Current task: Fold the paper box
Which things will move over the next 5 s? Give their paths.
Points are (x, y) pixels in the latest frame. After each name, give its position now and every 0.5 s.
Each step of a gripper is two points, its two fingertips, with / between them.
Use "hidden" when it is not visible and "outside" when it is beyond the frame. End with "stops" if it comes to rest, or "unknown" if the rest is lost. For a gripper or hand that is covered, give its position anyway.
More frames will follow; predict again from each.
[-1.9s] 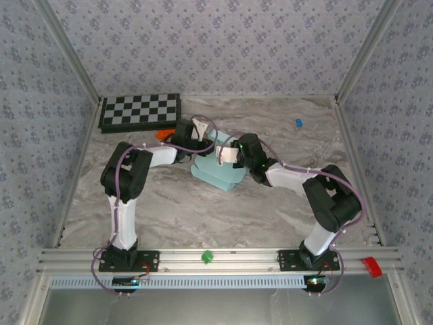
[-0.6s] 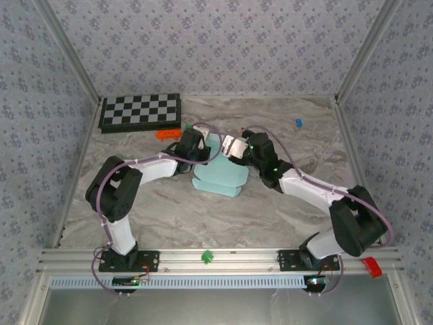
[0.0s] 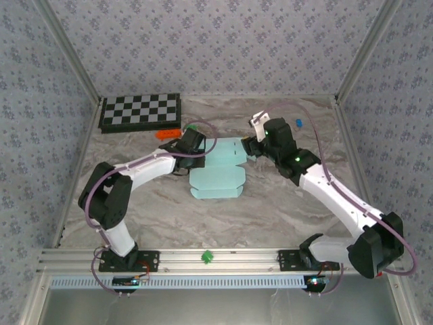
robot's right gripper: (247, 138)/(263, 131) (243, 139)/(253, 138) (243, 135)/(243, 135) (241, 137)/(242, 137) (236, 142)/(236, 142) (230, 140)/(230, 140) (238, 144)/(239, 144) (249, 149)/(249, 149) (250, 151)/(251, 151) (243, 148)/(243, 148) (236, 149)/(236, 149)

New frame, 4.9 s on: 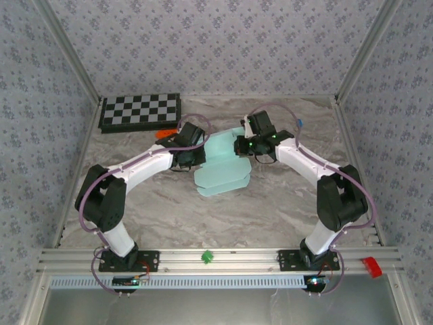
robot's right gripper: (236, 148)/(237, 148) (235, 149)/(235, 149) (254, 137)/(259, 137) (266, 137)/(274, 136) (258, 141)/(266, 139) (249, 145)/(255, 142) (243, 149)/(247, 145) (237, 150)/(242, 146) (234, 151)/(240, 146) stops

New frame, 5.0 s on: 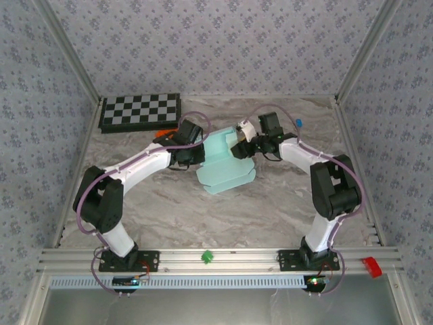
mint green paper box: (224, 160) (225, 160) (225, 158) (226, 158) (227, 158) (230, 154) (228, 157) (225, 161) stops
robot's right gripper: (231, 150)/(238, 145) (234, 148)/(238, 145) (233, 147)/(236, 144) (231, 145)/(236, 142) (231, 144)/(235, 142) (236, 140)/(240, 139) (233, 143)/(240, 140) (228, 149)/(237, 143) (226, 152)/(239, 143) (236, 142)/(251, 134) (249, 147)/(263, 141)

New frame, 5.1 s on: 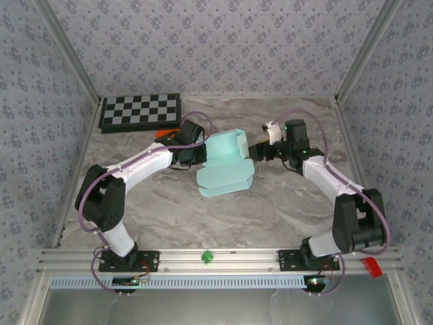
robot's right gripper: (249, 149)/(261, 143) (241, 153)/(252, 148) (236, 151)/(245, 146) (235, 149)/(244, 144) (238, 148)/(243, 145) (242, 144)/(245, 142) stops

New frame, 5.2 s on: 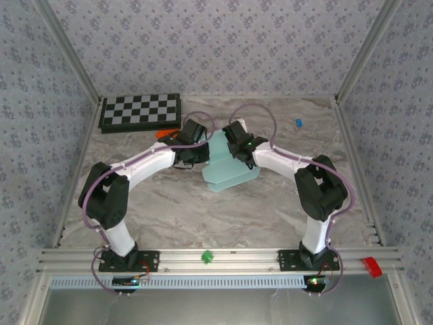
mint green paper box: (228, 158) (227, 160) (225, 159) (223, 155) (220, 149) (219, 144) (220, 146) (221, 147) (225, 150) (229, 146) (234, 155)
robot's left gripper: (203, 156)/(204, 156) (202, 158)/(203, 158) (202, 159)/(203, 159) (200, 160)/(200, 160) (193, 154)/(193, 154) (192, 158)/(193, 158) (194, 159)/(194, 159) (194, 162)/(195, 162) (191, 167)/(202, 154) (182, 159)/(200, 147) (163, 153)/(186, 151)
robot's right gripper: (243, 143)/(245, 143) (236, 144)/(244, 142) (231, 146)/(248, 140) (243, 145)/(263, 142) (247, 163)/(261, 169) (236, 157)/(248, 163) (233, 157)/(239, 161) (235, 159)/(236, 160) (240, 160)/(240, 160) (248, 153)/(248, 153) (254, 153)/(254, 153)

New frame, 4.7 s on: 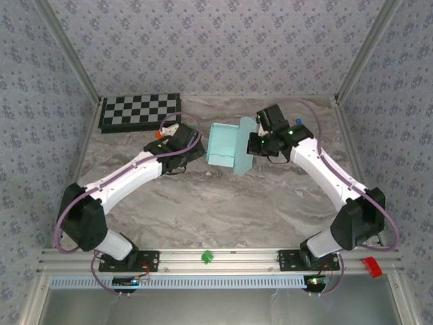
mint green paper box: (231, 145) (235, 162) (231, 174) (230, 174) (230, 174) (229, 173) (229, 173) (229, 172) (229, 171) stops
robot's left gripper: (175, 157)/(196, 147) (162, 153)/(185, 153) (171, 156)/(193, 157) (178, 160)/(198, 162) (184, 165)/(201, 165) (189, 170)/(205, 170) (195, 177)/(209, 176) (199, 179)/(211, 178) (202, 180)/(212, 178) (201, 180)/(211, 178) (183, 168)/(199, 169)
robot's right gripper: (251, 148)/(252, 148) (254, 154)/(254, 154) (245, 160)/(245, 160) (240, 159)/(240, 158) (234, 154)/(239, 142) (249, 143)/(263, 131) (275, 187)/(288, 187) (261, 188)/(267, 190) (256, 170)/(261, 171) (253, 157)/(257, 158) (253, 157)/(261, 158)

